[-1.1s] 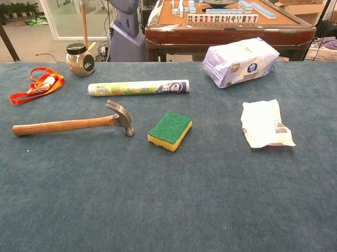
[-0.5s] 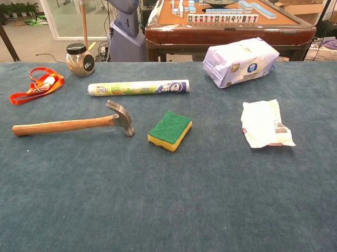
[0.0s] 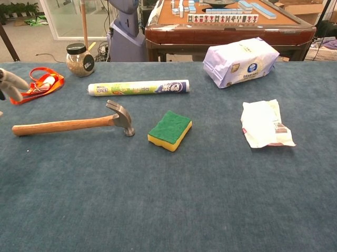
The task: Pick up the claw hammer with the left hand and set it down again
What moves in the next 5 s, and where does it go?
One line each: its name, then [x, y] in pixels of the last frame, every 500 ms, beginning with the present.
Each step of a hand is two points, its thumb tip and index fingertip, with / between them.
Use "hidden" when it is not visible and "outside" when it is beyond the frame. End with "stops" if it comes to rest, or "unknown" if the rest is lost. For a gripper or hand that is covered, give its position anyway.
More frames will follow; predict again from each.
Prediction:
claw hammer with wooden handle: [75, 123] [75, 123] [75, 123] [75, 123] [75, 123] [75, 124] [76, 121] [80, 113] [100, 96] [122, 89] [120, 89]
left robot hand: [3, 113]/[28, 88] [54, 120]/[76, 95] [75, 126]/[91, 111] [81, 129]/[92, 117] [86, 130]/[92, 119] [88, 129]/[93, 120] [91, 126]/[95, 120] [95, 117]/[100, 116] [112, 101]/[118, 103] [133, 94]/[142, 97] [134, 96]/[143, 98]

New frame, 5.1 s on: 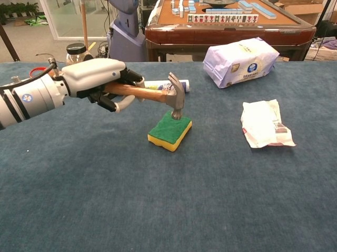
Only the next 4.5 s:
claw hammer with wooden handle: [118, 90] [114, 97] [113, 92] [110, 76] [108, 65] [110, 92] [111, 93] [83, 96] [74, 124] [73, 131]
left robot hand: [134, 97]/[142, 99] [132, 105]/[140, 107] [129, 99]/[137, 100] [125, 80]/[134, 83] [122, 68]/[132, 71] [126, 97]/[134, 100] [127, 98]/[135, 101] [100, 101]/[107, 104] [86, 110]/[101, 84] [21, 104]/[31, 64]

